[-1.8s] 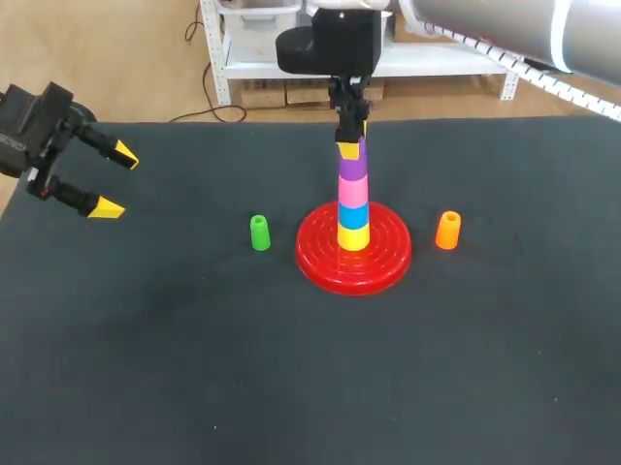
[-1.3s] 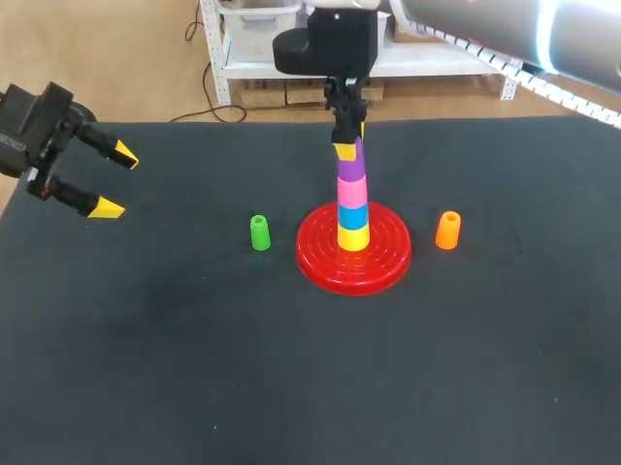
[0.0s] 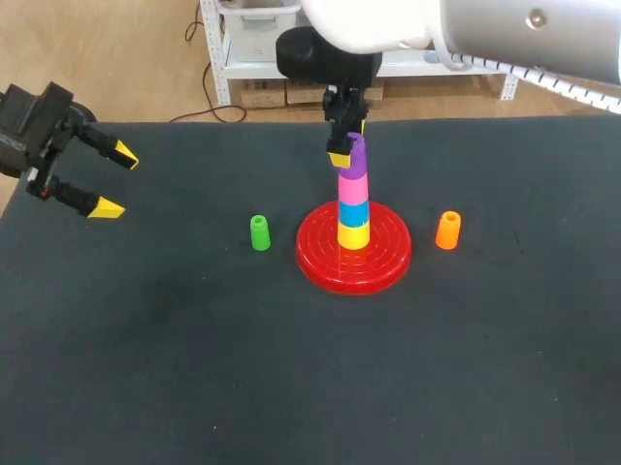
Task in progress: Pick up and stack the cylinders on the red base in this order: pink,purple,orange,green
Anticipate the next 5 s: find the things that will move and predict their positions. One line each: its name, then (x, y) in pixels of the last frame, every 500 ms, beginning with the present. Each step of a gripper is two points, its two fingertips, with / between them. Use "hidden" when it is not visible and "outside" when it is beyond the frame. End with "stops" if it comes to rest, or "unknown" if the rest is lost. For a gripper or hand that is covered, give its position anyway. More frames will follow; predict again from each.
robot's right gripper: (343, 163)/(354, 138) (373, 148)/(398, 105) (423, 183)/(454, 143) (445, 213)/(472, 177) (444, 230)/(465, 192) (442, 242)/(464, 204) (442, 241)/(464, 204) (446, 245)/(468, 208) (441, 244)/(461, 207) (440, 244)/(459, 207) (443, 237)/(455, 216)

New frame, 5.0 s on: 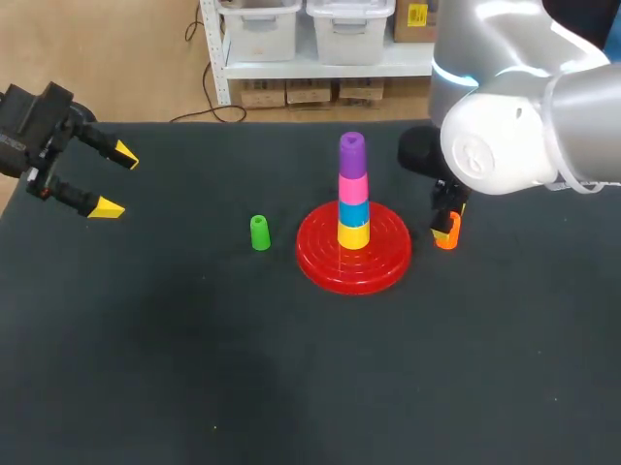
orange cylinder: (448, 231) (447, 212) (446, 194) (425, 140) (374, 112) (357, 122) (356, 124) stops
robot's right gripper: (443, 237)/(455, 216) (444, 232)/(451, 220) (447, 203)/(454, 190) (421, 141)/(428, 126) (371, 110)/(378, 94) (353, 125)/(359, 109) (349, 129)/(355, 113) (354, 129)/(360, 115) (351, 131)/(357, 117) (346, 129)/(355, 109) (322, 131)/(336, 82)

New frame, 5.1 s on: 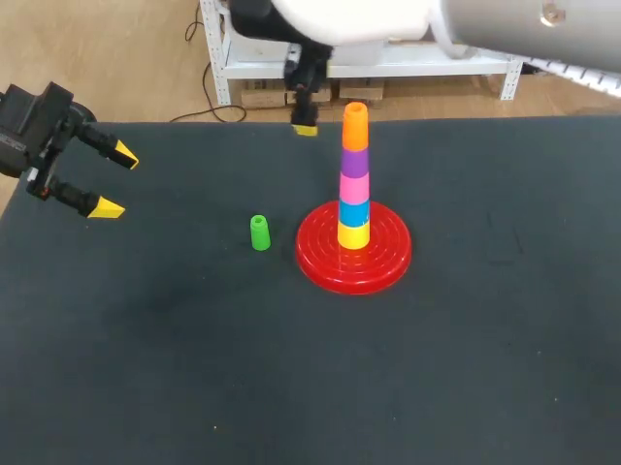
green cylinder: (260, 232) (260, 232) (260, 232) (260, 232) (260, 232) (260, 232) (260, 232) (260, 232) (260, 232) (263, 209) (267, 170)
robot's right gripper: (308, 131)/(319, 79) (268, 181)/(270, 135) (259, 227)/(258, 186) (256, 243)/(253, 203) (259, 241)/(257, 201) (260, 243)/(258, 203) (260, 242)/(259, 202) (259, 243)/(258, 204) (259, 245)/(258, 214) (259, 235)/(258, 224) (260, 219)/(259, 208)

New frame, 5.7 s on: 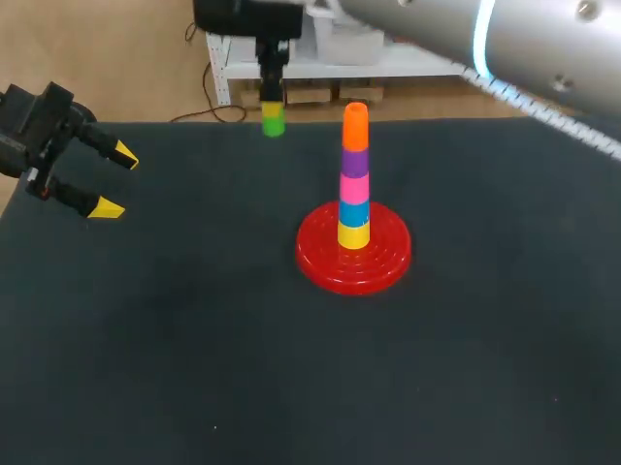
green cylinder: (273, 115) (308, 71) (332, 62) (347, 75) (360, 88) (354, 99) (353, 95) (359, 90) stops
robot's right gripper: (272, 110)/(272, 98) (299, 53)/(302, 40) (342, 61)/(347, 48) (356, 76)/(361, 63) (358, 86)/(362, 73) (353, 96)/(357, 84) (352, 92)/(356, 80) (358, 86)/(363, 74) (359, 93)/(364, 81) (360, 90)/(365, 79) (346, 93)/(362, 52)

